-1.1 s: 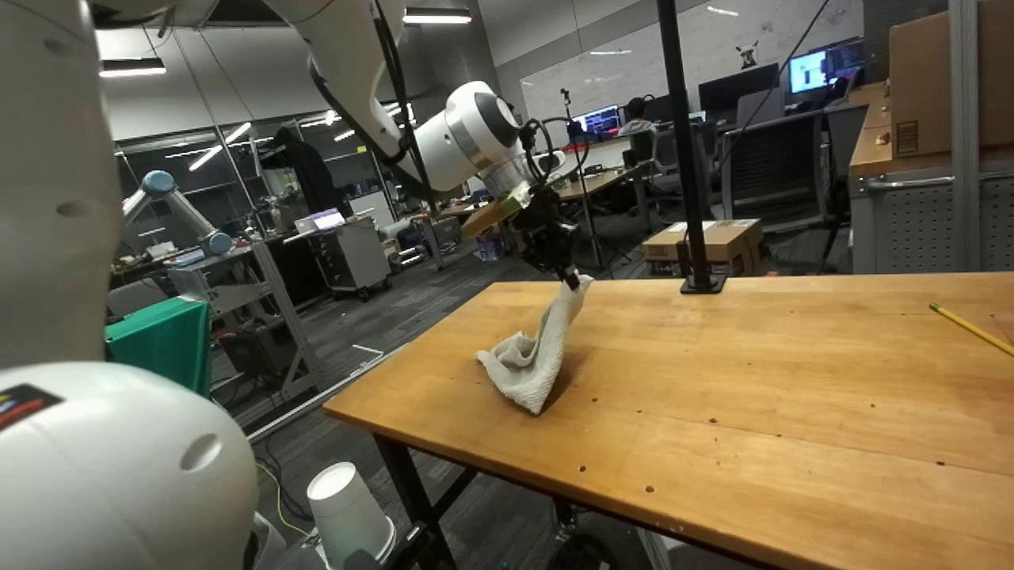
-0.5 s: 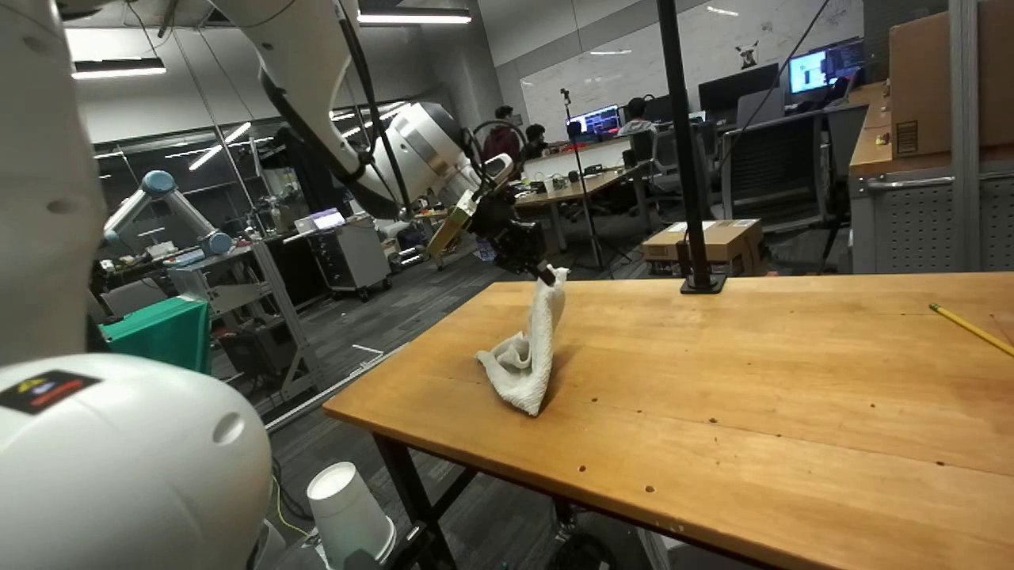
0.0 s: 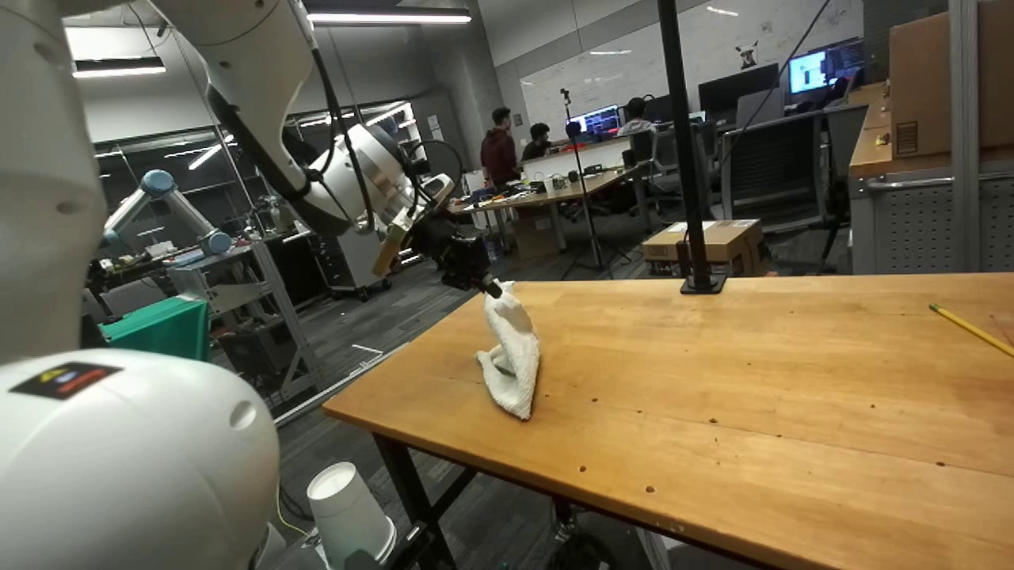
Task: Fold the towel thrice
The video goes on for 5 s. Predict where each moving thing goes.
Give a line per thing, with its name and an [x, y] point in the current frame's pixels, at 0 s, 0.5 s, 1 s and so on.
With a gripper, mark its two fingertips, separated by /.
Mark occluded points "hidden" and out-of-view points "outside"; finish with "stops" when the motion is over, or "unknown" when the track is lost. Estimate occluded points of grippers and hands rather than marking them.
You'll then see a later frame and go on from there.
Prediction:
gripper: [498, 294]/[497, 295] [471, 317]/[470, 318] [482, 322]/[480, 323] [496, 320]/[478, 327] [510, 310]/[483, 316] [557, 309]/[529, 302] [598, 335]/[570, 312] [611, 364]/[584, 327] stops

